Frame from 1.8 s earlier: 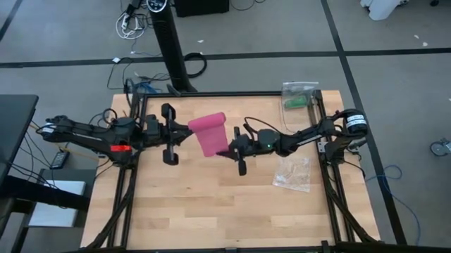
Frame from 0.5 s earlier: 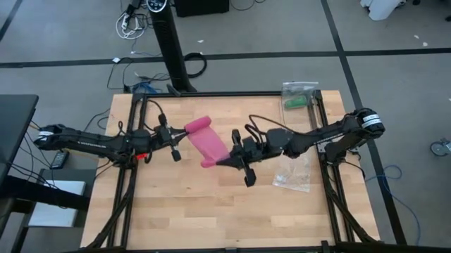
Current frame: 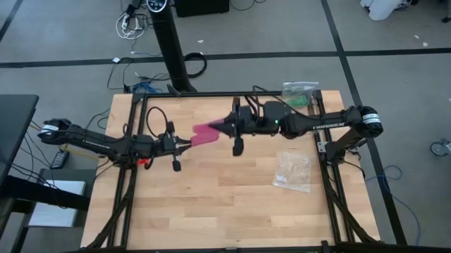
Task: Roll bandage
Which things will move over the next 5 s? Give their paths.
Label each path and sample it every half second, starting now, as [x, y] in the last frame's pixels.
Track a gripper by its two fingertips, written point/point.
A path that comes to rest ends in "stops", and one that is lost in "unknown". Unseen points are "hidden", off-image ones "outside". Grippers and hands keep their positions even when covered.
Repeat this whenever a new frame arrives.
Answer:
pink bandage roll: [207, 133] [214, 131] [218, 137] [218, 158] [217, 172] [214, 155] [214, 149] [212, 143] [214, 147] [218, 148] [223, 155]
robot's left gripper: [196, 143]/[196, 144] [205, 152]/[205, 153] [210, 162]/[210, 163] [209, 168]/[209, 169] [208, 166]/[207, 167] [205, 154]/[205, 155] [204, 151]/[204, 152] [202, 143]/[203, 144] [203, 140]/[203, 141] [208, 151]/[208, 152] [213, 162]/[213, 163]
robot's right gripper: [209, 124]/[209, 124] [210, 109]/[211, 107] [210, 116]/[212, 107] [217, 130]/[221, 122] [229, 133]/[232, 122] [234, 152]/[232, 140] [218, 152]/[217, 141] [216, 155]/[216, 155] [222, 170]/[222, 170] [226, 153]/[226, 153] [223, 148]/[223, 144]

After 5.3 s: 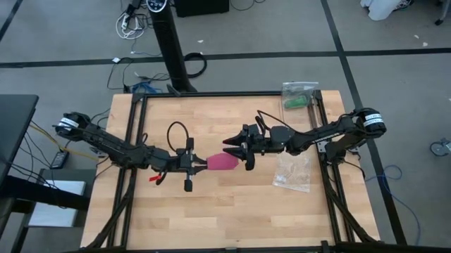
pink bandage roll: [223, 162] [222, 171] stops
robot's left gripper: [213, 164]/[213, 165] [213, 172]/[212, 173] stops
robot's right gripper: [223, 150]/[223, 142] [227, 159]/[225, 149] [220, 168]/[218, 159] [221, 168]/[219, 163] [221, 169]/[220, 166] [219, 168]/[218, 163] [218, 169]/[218, 167] [221, 161]/[221, 160] [223, 156]/[223, 156] [222, 163]/[221, 161] [227, 153]/[227, 145]

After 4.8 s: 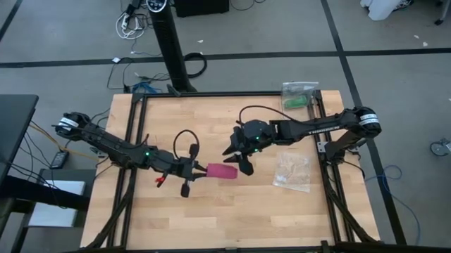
pink bandage roll: [222, 171] [221, 170] [220, 168] [219, 167] [218, 165] [217, 163] [216, 162] stops
robot's left gripper: [213, 173]/[213, 174] [212, 167]/[212, 168] [212, 168]/[212, 169] [212, 169]/[212, 170] [214, 165]/[214, 166] [210, 162]/[212, 167] [208, 161]/[209, 168] [211, 163]/[211, 163] [206, 156]/[207, 161] [201, 159]/[201, 159] [193, 154]/[194, 157]
robot's right gripper: [224, 161]/[223, 155] [222, 158]/[222, 154] [215, 160]/[215, 160] [225, 151]/[226, 148] [235, 153]/[235, 149] [235, 154]/[236, 150] [237, 155]/[237, 150] [239, 154]/[239, 150] stops

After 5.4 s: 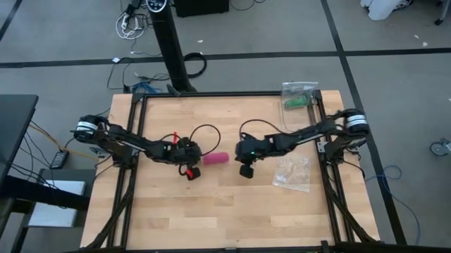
clear plastic bag: [292, 172] [292, 172] [292, 172] [292, 172] [292, 172] [292, 172] [292, 172] [292, 172] [282, 179] [260, 191] [241, 192]
robot's left gripper: [200, 159]/[200, 159] [205, 158]/[205, 158] [205, 157]/[205, 158] [200, 153]/[200, 153] [199, 152]/[200, 155] [202, 163]/[203, 170] [205, 170]/[206, 178] [207, 172]/[207, 179] [211, 174]/[211, 182] [222, 183]/[220, 191] [223, 180]/[221, 188]
robot's right gripper: [236, 159]/[236, 159] [226, 160]/[226, 159] [230, 158]/[230, 157] [241, 159]/[241, 154] [268, 184]/[268, 176] [290, 188]/[291, 181] [294, 189]/[294, 182] [295, 186]/[296, 182] [286, 195]/[286, 195] [265, 201]/[265, 200] [249, 190]/[249, 189]

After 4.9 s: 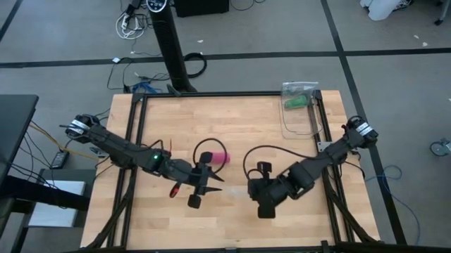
clear plastic bag: [242, 192] [233, 190] [234, 190] [233, 189] [234, 186] [234, 178] [226, 172] [218, 166] [215, 162] [214, 159] [213, 157]
robot's left gripper: [223, 181]/[221, 189] [225, 179]/[223, 187] [221, 181]/[219, 189] [226, 183]/[225, 188] [227, 178]/[227, 179] [219, 175]/[219, 175] [201, 165]/[201, 165] [201, 161]/[201, 161] [205, 161]/[205, 162] [210, 156]/[210, 156] [212, 156]/[212, 156]
robot's right gripper: [251, 191]/[251, 191] [244, 186]/[244, 186] [244, 185]/[244, 185] [244, 185]/[244, 185] [244, 182]/[244, 179] [249, 174]/[250, 169] [239, 162]/[240, 157] [235, 160]/[235, 159] [227, 159]/[227, 159] [217, 157]/[217, 157] [215, 155]/[215, 155]

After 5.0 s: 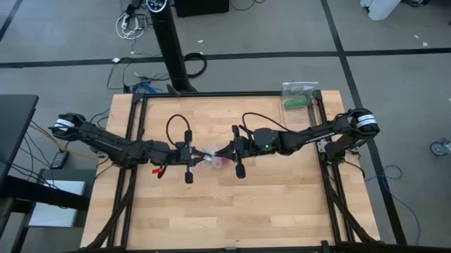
pink bandage roll: [217, 158] [217, 158] [217, 158] [217, 158] [217, 158] [217, 158] [216, 160] [221, 138] [221, 135] [220, 135] [218, 142]
clear plastic bag: [213, 157] [214, 149] [209, 142] [204, 135] [202, 132] [203, 133] [202, 135] [199, 144] stops
robot's left gripper: [212, 156]/[212, 156] [209, 150]/[209, 150] [200, 140]/[200, 140] [195, 132]/[195, 132] [193, 132]/[193, 132] [192, 133]/[192, 133] [192, 135]/[192, 135] [195, 139]/[195, 139] [199, 140]/[199, 140] stops
robot's right gripper: [215, 155]/[215, 155] [218, 154]/[218, 152] [222, 153]/[223, 145] [226, 157]/[228, 145] [220, 164]/[222, 152] [221, 164]/[223, 153] [220, 162]/[220, 159] [227, 142]/[228, 138] [227, 139]/[228, 135] [226, 136]/[227, 132] [224, 146]/[224, 142]

